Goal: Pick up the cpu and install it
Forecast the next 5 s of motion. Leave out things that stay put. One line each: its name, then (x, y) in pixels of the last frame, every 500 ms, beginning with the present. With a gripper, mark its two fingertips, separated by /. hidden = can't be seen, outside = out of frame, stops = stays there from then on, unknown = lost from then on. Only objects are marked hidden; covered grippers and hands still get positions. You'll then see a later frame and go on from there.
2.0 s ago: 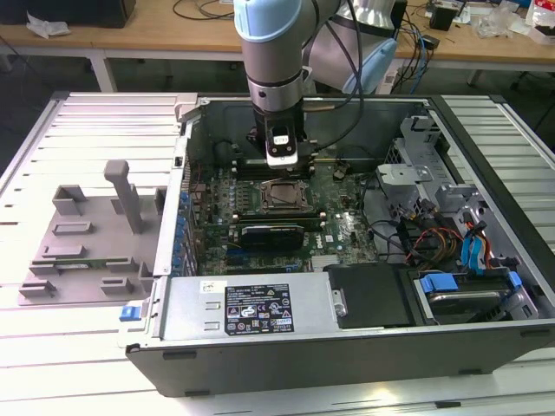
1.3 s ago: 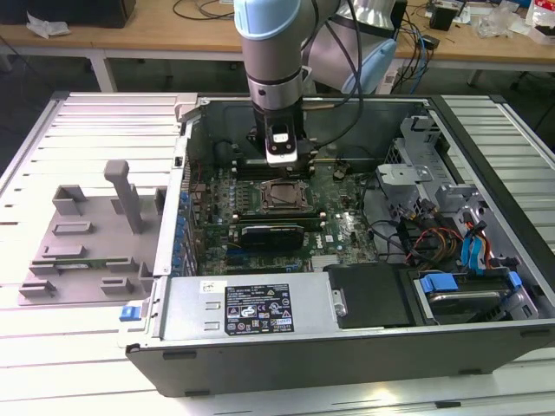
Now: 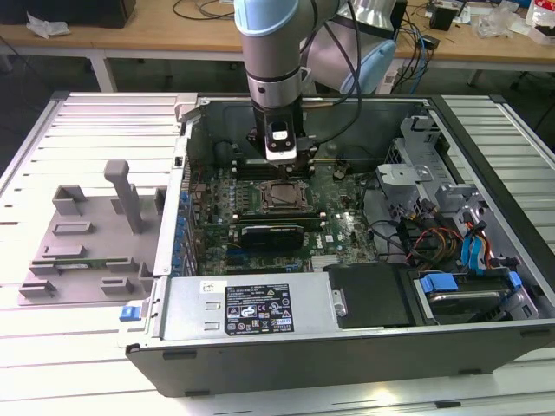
gripper: (286, 178)/(286, 178) (286, 180)/(286, 180) (286, 181)/(286, 181) (287, 181)/(287, 181) (291, 181)/(291, 181) (292, 180)/(292, 180) (293, 176)/(292, 176) (293, 173)/(293, 173) (294, 176)/(294, 176) (295, 181)/(294, 181) (296, 187)/(295, 186)

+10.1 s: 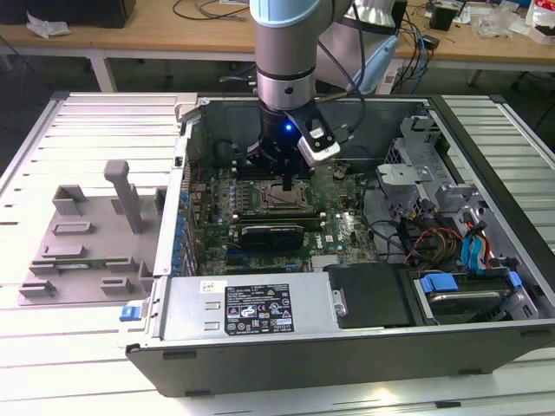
gripper: (287, 189)/(287, 189) (286, 189)/(285, 189) (286, 183)/(286, 183) stops

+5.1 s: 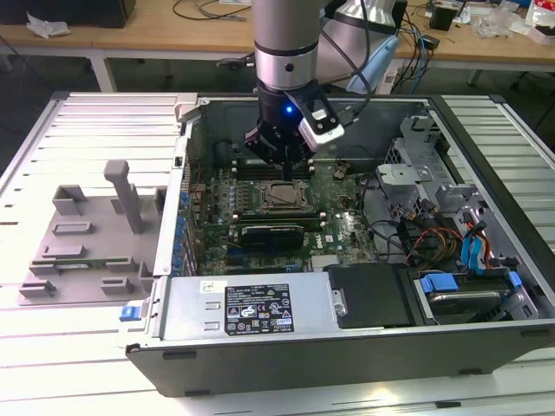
gripper: (288, 180)/(287, 180) (288, 185)/(288, 185) (289, 190)/(289, 190) (290, 195)/(289, 195) (289, 197)/(289, 198) (284, 199)/(284, 199) (281, 201)/(281, 201) stops

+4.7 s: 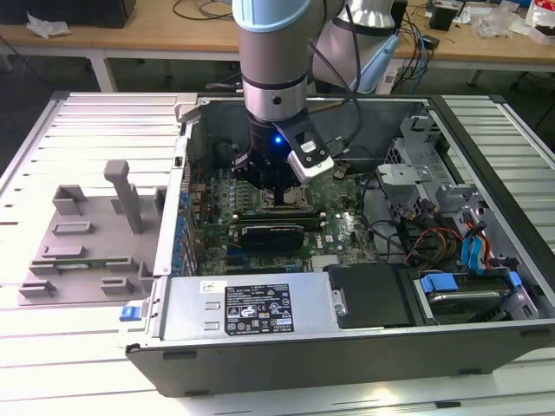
gripper: (280, 203)/(279, 203) (279, 204)/(278, 204) (276, 206)/(276, 206) (271, 207)/(271, 207) (269, 208)/(269, 208) (269, 208)/(269, 208) (269, 208)/(269, 208) (269, 208)/(269, 208) (268, 209)/(268, 209) (266, 209)/(265, 209) (261, 211)/(261, 211)

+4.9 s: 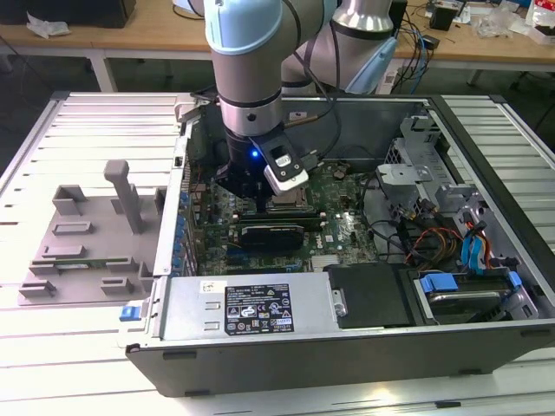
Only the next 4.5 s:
gripper: (262, 211)/(262, 211) (261, 210)/(260, 211) (260, 210)/(260, 210) (260, 211)/(260, 211) (261, 208)/(261, 208) (262, 198)/(262, 198) (263, 188)/(262, 188) (266, 182)/(265, 182) (281, 182)/(280, 182) (282, 185)/(282, 185)

